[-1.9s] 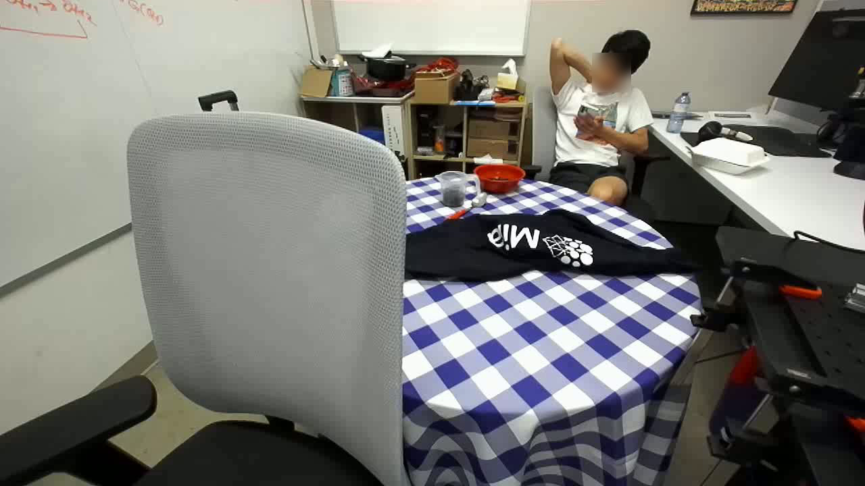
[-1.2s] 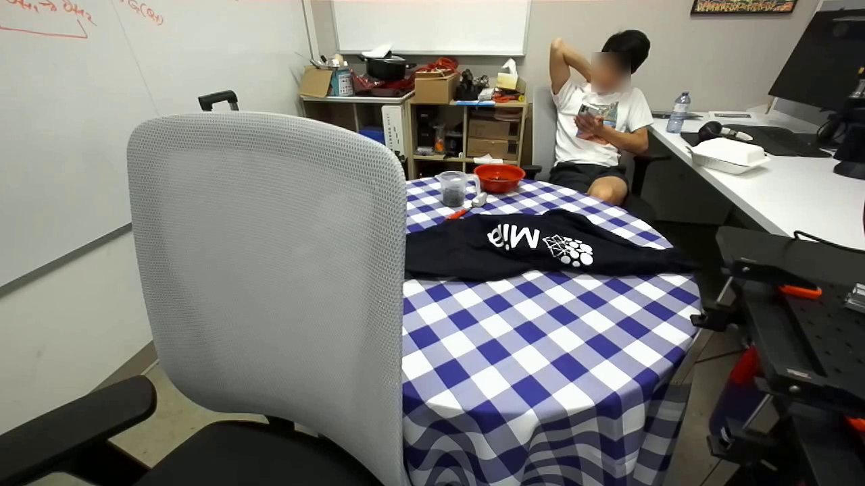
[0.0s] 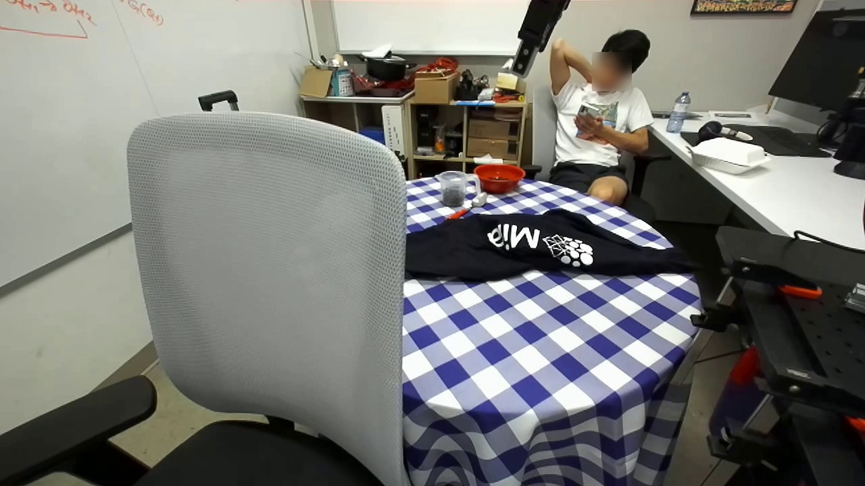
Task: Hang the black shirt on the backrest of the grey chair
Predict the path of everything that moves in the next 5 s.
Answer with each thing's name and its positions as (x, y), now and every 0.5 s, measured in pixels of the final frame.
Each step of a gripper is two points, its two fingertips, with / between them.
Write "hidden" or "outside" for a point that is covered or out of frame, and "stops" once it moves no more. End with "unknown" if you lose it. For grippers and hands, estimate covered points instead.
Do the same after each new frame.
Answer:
gripper: (532, 50)/(515, 75) (531, 54)/(514, 80) (529, 40)/(499, 66) (485, 82)/(455, 110) (460, 155)/(437, 185) (435, 189)/(419, 222) (430, 214)/(418, 247) (427, 233)/(416, 266) (418, 244)/(407, 277) (411, 252)/(402, 284) (401, 255)/(397, 268)

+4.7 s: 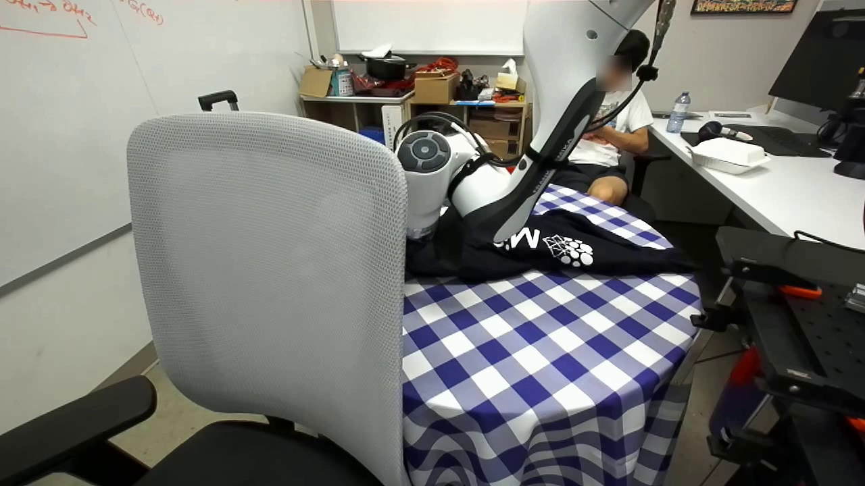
black shirt with white logo: (511, 248) (506, 245) (502, 242) (459, 223) (390, 194) (326, 167) (267, 142) (207, 116) (165, 105) (174, 173) (216, 203)
gripper: (406, 255)/(399, 278) (396, 255)/(395, 258) (386, 225)/(386, 227) (375, 148)/(374, 150) (314, 33)/(311, 34) outside outside outside outside outside outside

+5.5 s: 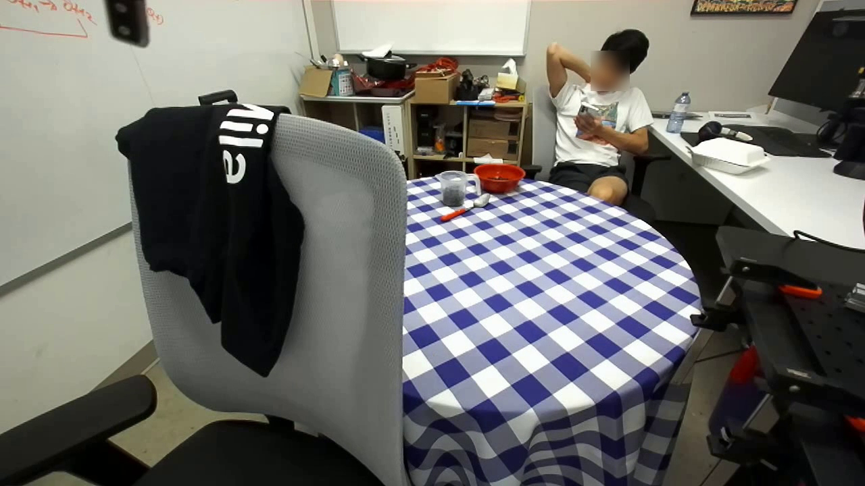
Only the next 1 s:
gripper: outside/(127, 40) outside/(301, 12) (459, 56)/(434, 84)

